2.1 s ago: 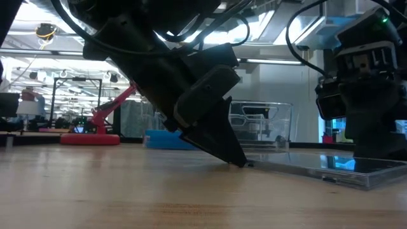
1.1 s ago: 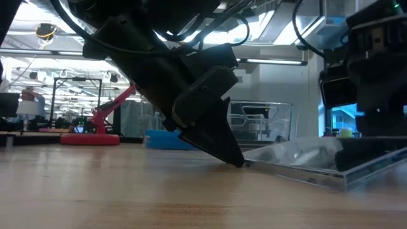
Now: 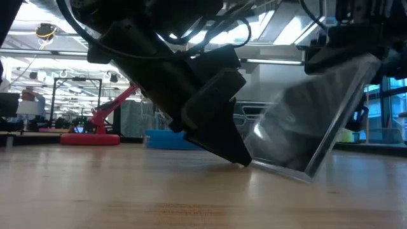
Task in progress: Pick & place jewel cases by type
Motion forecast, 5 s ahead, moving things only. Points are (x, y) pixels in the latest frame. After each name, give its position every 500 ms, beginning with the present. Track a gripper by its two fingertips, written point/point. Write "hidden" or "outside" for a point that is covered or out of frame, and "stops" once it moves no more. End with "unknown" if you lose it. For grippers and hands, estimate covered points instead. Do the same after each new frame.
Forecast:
clear jewel case with black tray: (311, 121) (315, 122) (323, 128) (331, 133) (330, 133) (308, 107) (264, 43) (250, 57) (253, 96) (245, 124) (244, 124)
robot's left gripper: (238, 161)/(247, 163) (239, 160)/(249, 162) (239, 160)/(249, 161) (238, 160)/(250, 162) (230, 165)/(243, 167) (189, 98)/(192, 88) outside outside (177, 5)/outside stops
robot's right gripper: (306, 70)/(305, 98) (295, 90)/(296, 117) (294, 86)/(295, 113) (302, 107)/(303, 121) (313, 124)/(314, 129) (296, 105)/(296, 106) (233, 17)/(233, 17) (238, 58)/(238, 58) (249, 91)/(249, 91) (239, 110)/(239, 110) (237, 108)/(242, 113)

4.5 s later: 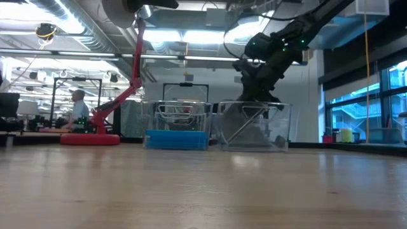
clear jewel case with black tray: (245, 124) (244, 124) (245, 130) (246, 140) stops
robot's left gripper: (178, 5)/outside (178, 5)/outside outside (153, 10)/outside (122, 51)/(121, 32) (115, 73)/(116, 57) (110, 77)/(113, 65) (110, 77)/(113, 67) stops
robot's right gripper: (239, 110)/(239, 110) (237, 108)/(242, 113) (245, 86)/(252, 92) (253, 22)/(254, 32) (298, 20)/(291, 35) (318, 25)/(310, 38) (329, 23)/(320, 35) (323, 50)/(317, 58) stops

